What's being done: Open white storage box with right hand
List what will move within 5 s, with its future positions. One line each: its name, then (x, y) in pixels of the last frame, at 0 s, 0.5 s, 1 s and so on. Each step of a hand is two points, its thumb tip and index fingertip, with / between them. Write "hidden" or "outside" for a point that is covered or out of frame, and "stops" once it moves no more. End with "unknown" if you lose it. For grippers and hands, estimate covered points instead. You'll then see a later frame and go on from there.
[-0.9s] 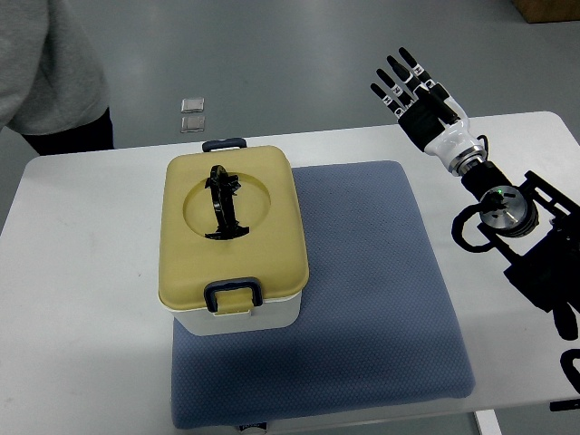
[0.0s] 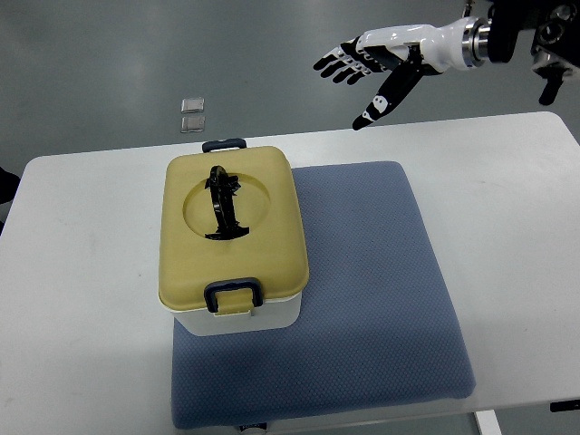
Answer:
yellow lid with black handle: (233, 226) (233, 226) (233, 226) (233, 226) (233, 226) (231, 225) (221, 221) (293, 154) (407, 119) (466, 192) (434, 243)
white and black robot hand: (355, 127)/(315, 67) (309, 143)/(234, 102) (273, 171)/(192, 131) (249, 194)/(168, 152) (248, 205)/(170, 169) (238, 204)/(173, 176) (225, 181)/(190, 175) (315, 107)/(291, 109) (442, 74)/(416, 74) (488, 153)/(464, 151) (457, 205)/(431, 205)

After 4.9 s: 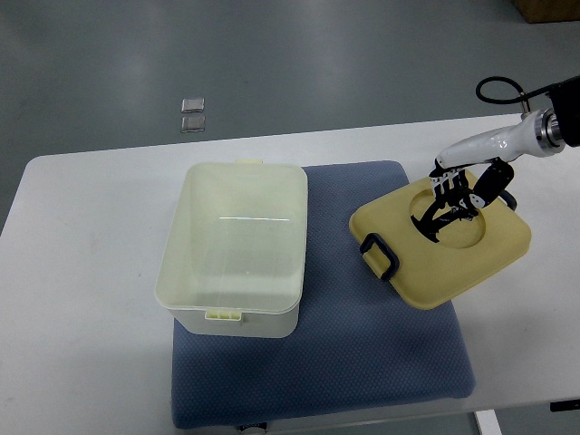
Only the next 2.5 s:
yellow lid with black handle: (440, 239) (405, 256) (370, 274) stops
white and black robot hand: (465, 200)/(441, 202) (426, 226)/(389, 218) (388, 251)/(337, 235) (406, 150)/(369, 108) (426, 56)/(419, 24) (442, 86)/(423, 60)

